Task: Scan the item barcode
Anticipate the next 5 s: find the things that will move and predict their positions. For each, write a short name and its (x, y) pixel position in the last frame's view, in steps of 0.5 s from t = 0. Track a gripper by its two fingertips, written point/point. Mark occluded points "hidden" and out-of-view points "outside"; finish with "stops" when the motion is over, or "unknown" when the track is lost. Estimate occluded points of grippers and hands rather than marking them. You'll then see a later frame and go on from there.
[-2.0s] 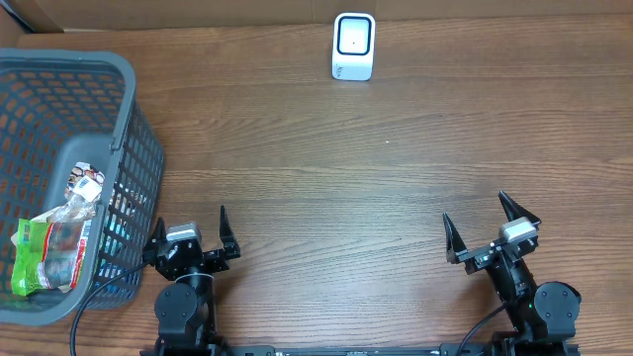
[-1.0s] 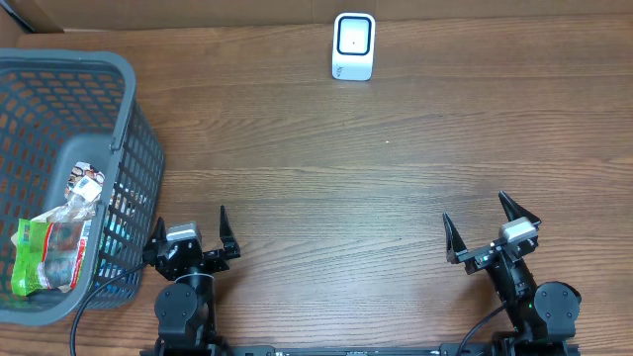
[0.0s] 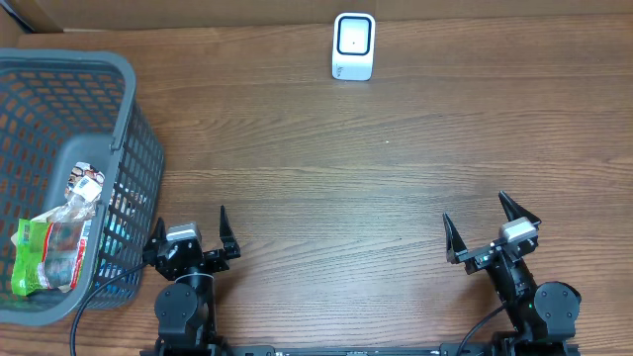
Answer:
robot's left gripper: (165, 218)/(219, 209) (165, 218)/(219, 209) (165, 218)/(219, 209) (165, 218)/(219, 209) (165, 218)/(219, 209) (165, 218)/(219, 209) (164, 218)/(218, 209) (181, 203)/(237, 205) (162, 164)/(228, 173) (166, 89)/(232, 106) (210, 102)/(263, 112)
robot's right gripper: (446, 214)/(499, 193) (446, 214)/(499, 193) (446, 214)/(498, 193) (446, 214)/(499, 193) (446, 214)/(498, 193) (446, 213)/(499, 193) (446, 214)/(498, 193) (452, 214)/(507, 192) (474, 199)/(538, 173) (472, 147)/(531, 129) (450, 142)/(500, 133)

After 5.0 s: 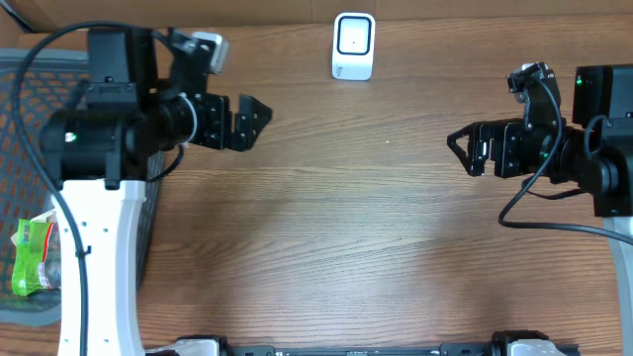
green snack packet: (50, 255) (50, 255) (50, 255) (50, 255) (52, 255) (54, 248) (42, 203) (51, 178) (52, 170) (131, 115) (275, 89)
long dark blue packet: hidden hidden hidden hidden hidden (87, 265) (80, 233) (83, 211) (88, 211) stops
light teal packet: hidden (107, 235) (107, 235) (107, 235) (107, 235) (108, 229) (105, 213) (107, 213) (107, 213) (107, 213) hidden
robot's left gripper: (210, 102)/(263, 112) (39, 194)/(82, 140) (29, 251)/(50, 194) (49, 273)/(62, 221) (66, 280)/(81, 233) (80, 254)/(82, 249) (58, 207)/(59, 207) (71, 192)/(71, 192) (75, 189)/(75, 188) (75, 99)/(75, 98) (324, 128)/(327, 129)

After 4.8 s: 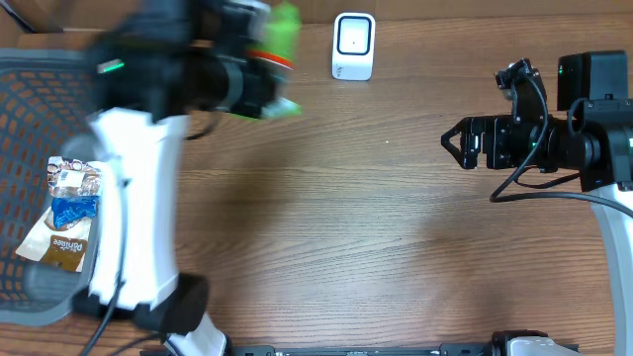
green snack packet: (262, 61) (295, 132) (320, 188) stops
long dark blue packet: (91, 211) (91, 211) (91, 212) (93, 217) (94, 222) (108, 173) (124, 117) (223, 148) (265, 172) (268, 183) (268, 183)
robot's left gripper: (268, 90)/(270, 91) (325, 161)/(342, 167) (148, 82)/(208, 66) (25, 211)/(55, 157) (96, 239)/(113, 203) (111, 220)/(111, 219) (131, 118)/(131, 118) (250, 139)/(250, 139) (245, 143)/(272, 142) (6, 184)/(46, 132) (97, 217)/(118, 177)

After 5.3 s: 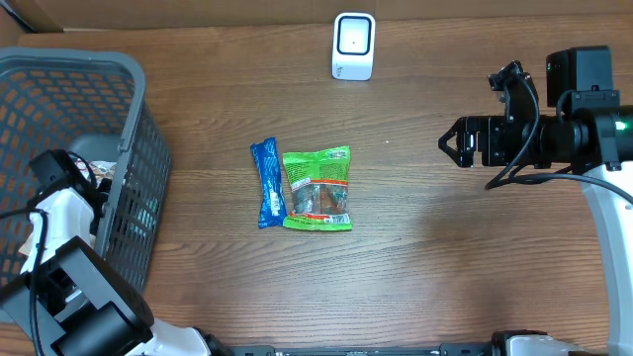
light teal packet: hidden (84, 114) (199, 134) (283, 178) (288, 198) stops
cream and brown pouch: (71, 213) (71, 213) (71, 213) (71, 213) (71, 213) (71, 213) (71, 213) (72, 211) (78, 202) (89, 188) hidden
robot's left gripper: (127, 222)/(137, 201) (86, 161)/(87, 160) (234, 114)/(236, 114) (271, 187)/(300, 188) (190, 107)/(235, 96) (16, 198)/(52, 147) (64, 212)/(91, 171) (85, 221)/(101, 195) (121, 201)/(121, 200) (122, 186)/(122, 186) (87, 200)/(116, 159)

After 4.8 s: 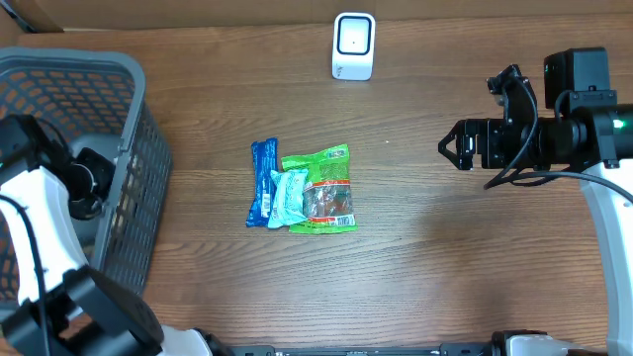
cream and brown pouch: hidden (94, 203) (91, 203) (192, 145) (286, 126) (371, 164) (394, 174) (392, 176) (415, 169) (420, 164) (417, 160)
robot's left gripper: (112, 188)/(116, 183) (113, 217)/(141, 180) (131, 192)/(132, 191) (78, 89)/(79, 88) (329, 119)/(333, 119) (344, 125)/(388, 137) (278, 67)/(327, 67) stops
robot's right gripper: (441, 149)/(488, 147) (441, 149)/(488, 147) (441, 148)/(488, 146) (441, 148)/(488, 146) (441, 148)/(488, 146) (438, 138)/(484, 138) (426, 152)/(462, 158) (422, 180)/(447, 185) (442, 172)/(442, 172) (442, 126)/(479, 131) (431, 151)/(459, 169)

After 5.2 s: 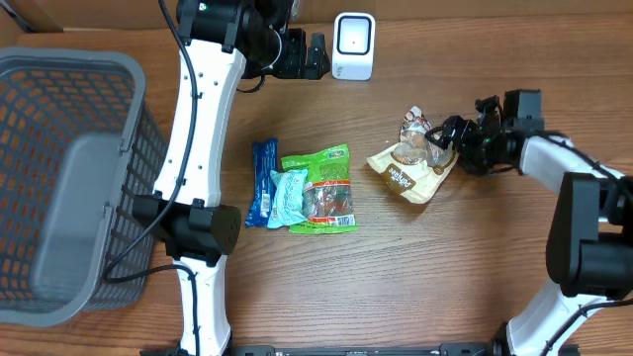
cream and brown pouch: (415, 159) (395, 169) (464, 135) (430, 146) (400, 144) (395, 111) (402, 62) (398, 23) (387, 15) (388, 21) (392, 15)
robot's left gripper: (277, 67)/(325, 66) (276, 67)/(325, 66) (276, 67)/(325, 66) (276, 67)/(325, 66) (276, 67)/(325, 66) (276, 66)/(324, 64) (187, 36)/(236, 24) stops
robot's right gripper: (426, 138)/(448, 154) (414, 154)/(418, 156) (481, 115)/(483, 116) (449, 113)/(454, 111) (414, 118)/(418, 115) (440, 46)/(446, 44) (407, 19)/(410, 16) (382, 8)/(383, 6) (368, 21)/(369, 18) (368, 21)/(368, 19) (373, 12)/(374, 10)

